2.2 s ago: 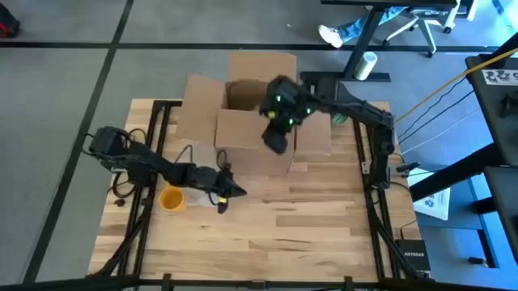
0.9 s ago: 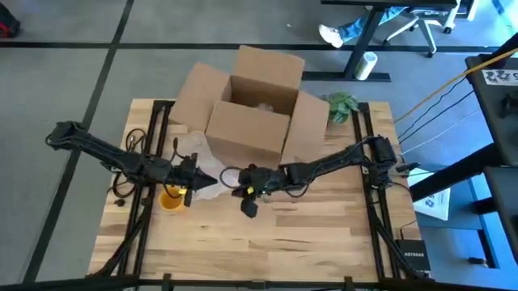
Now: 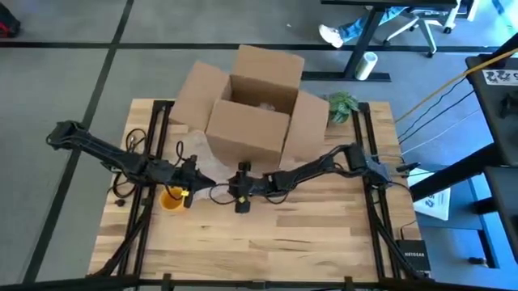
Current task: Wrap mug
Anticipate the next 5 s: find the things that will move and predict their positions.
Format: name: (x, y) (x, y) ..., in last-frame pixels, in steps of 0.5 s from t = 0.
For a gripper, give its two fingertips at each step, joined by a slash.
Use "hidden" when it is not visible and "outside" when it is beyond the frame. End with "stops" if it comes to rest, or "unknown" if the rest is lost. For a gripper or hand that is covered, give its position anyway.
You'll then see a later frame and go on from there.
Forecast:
clear bubble wrap sheet: (204, 168) (208, 173) (222, 196) (245, 215) (241, 218) (237, 224) (248, 221) (252, 219) (249, 221) stops
left gripper: (216, 186)/(216, 184) (215, 187)/(215, 185) (215, 188)/(215, 186) (214, 192)/(214, 189) (216, 197)/(216, 194) stops
right gripper: (229, 180)/(230, 192) (228, 188)/(229, 191) (244, 196)/(245, 200) (258, 201)/(258, 204) (251, 208)/(251, 211) (252, 211)/(252, 214) (265, 210)/(266, 213) (269, 205)/(270, 209) (273, 209)/(276, 216) (285, 214)/(288, 222) (302, 220)/(302, 225)

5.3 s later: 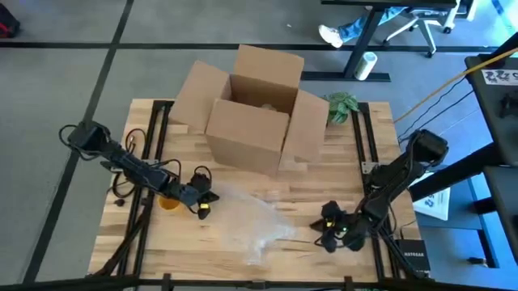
clear bubble wrap sheet: (249, 223) (249, 223) (249, 223) (251, 224) (258, 227) (266, 225) (275, 223) (278, 221) (274, 221) (270, 220) (268, 220)
left gripper: (219, 199)/(219, 196) (219, 199)/(219, 196) (219, 199)/(219, 196) (219, 199)/(218, 197) (218, 201)/(218, 198) (218, 203)/(217, 200) (217, 204)/(216, 202) (217, 205)/(216, 202) (218, 203)/(217, 201) (220, 202)/(219, 199) (222, 221)/(222, 219)
right gripper: (312, 224)/(310, 227) (302, 223)/(300, 230) (293, 227)/(291, 236) (292, 236)/(291, 239) (305, 243)/(305, 246) (317, 249)/(316, 252) (328, 254)/(328, 258) (328, 253)/(327, 256) (309, 239)/(309, 243) (291, 226)/(291, 230) (280, 213)/(280, 217)

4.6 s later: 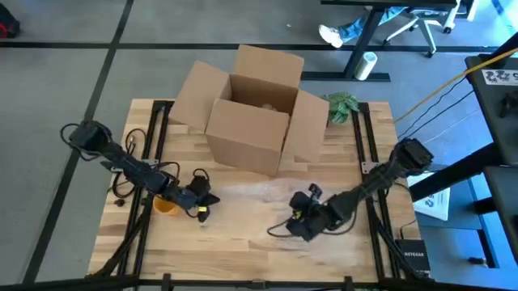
left gripper: (220, 201)/(219, 199) (223, 226)/(223, 224) (229, 199)/(229, 196) (211, 194)/(211, 191) (193, 191)/(194, 188) (172, 193)/(177, 186) (160, 196)/(168, 187) (161, 200)/(170, 192) (164, 202)/(171, 193) (169, 202)/(173, 195) (174, 203)/(177, 198)
right gripper: (287, 223)/(287, 227) (278, 210)/(278, 214) (278, 210)/(278, 214) (277, 209)/(277, 214) (275, 206)/(276, 214) (274, 202)/(275, 212) stops

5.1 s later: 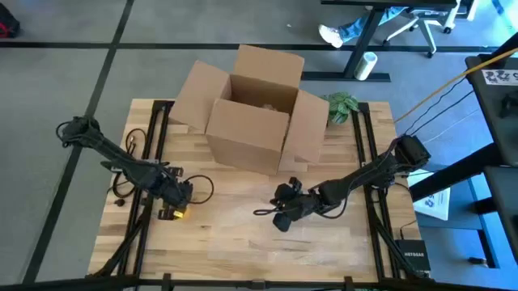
yellow mug: (177, 207) (193, 208) (219, 208) (254, 209) (257, 210) (252, 212) stops
left gripper: (175, 204)/(177, 199) (190, 204)/(193, 199) (216, 204)/(218, 199) (250, 205)/(253, 200) (255, 207)/(257, 202) (252, 209)/(253, 203) (251, 210)/(252, 204) (250, 211)/(252, 203) (251, 210)/(254, 199) (248, 206)/(252, 194) (237, 204)/(239, 194)
right gripper: (270, 201)/(272, 211) (279, 207)/(281, 213) (295, 209)/(297, 212) (314, 207)/(314, 209) (317, 206)/(317, 209) (317, 207)/(317, 209) (317, 206)/(317, 209) (316, 206)/(316, 209) (316, 206)/(316, 209) (316, 206)/(317, 209) (318, 210)/(319, 213)

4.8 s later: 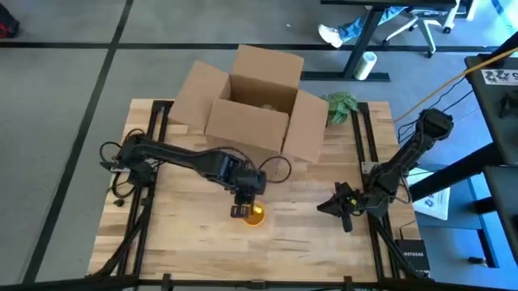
clear bubble wrap sheet: (267, 220) (267, 220) (267, 220) (267, 220) (267, 220) (267, 220) (267, 220) (266, 220) (259, 218) (249, 219) (246, 222)
left gripper: (244, 205)/(247, 193) (227, 204)/(227, 195) (220, 207)/(219, 200) (227, 204)/(226, 197) (227, 202)/(226, 195) (228, 200)/(227, 193) (228, 198)/(227, 192) (228, 199)/(227, 192) (228, 202)/(227, 196) (220, 210)/(220, 203) (215, 212)/(216, 205)
right gripper: (316, 207)/(317, 209) (321, 215)/(321, 217) (342, 233)/(342, 235) (346, 213)/(346, 217) (341, 209)/(340, 215) (336, 204)/(334, 213) (330, 202)/(327, 211) (314, 206)/(313, 210) (280, 204)/(279, 207) (244, 210)/(244, 213) (227, 203)/(229, 213)

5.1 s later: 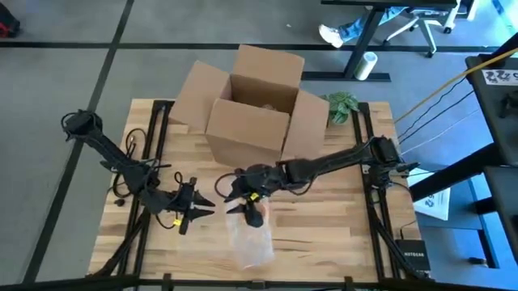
clear bubble wrap sheet: (245, 223) (245, 224) (244, 222) (243, 220) (241, 217) (239, 215) (239, 216) (237, 213) stops
left gripper: (215, 213)/(215, 205) (212, 213)/(212, 205) (207, 216)/(207, 210) (206, 222)/(206, 216) (211, 226)/(210, 219) (222, 224)/(221, 215) (229, 227)/(227, 213) (226, 222)/(226, 209) (223, 226)/(223, 212) (229, 228)/(229, 219) (241, 219)/(240, 209)
right gripper: (224, 201)/(227, 213) (240, 200)/(245, 212) (246, 203)/(251, 215) (244, 206)/(248, 218) (240, 208)/(245, 218) (238, 209)/(243, 217) (241, 213)/(246, 221) (245, 202)/(250, 213) (240, 209)/(244, 218) (242, 213)/(247, 221) (242, 213)/(247, 221)

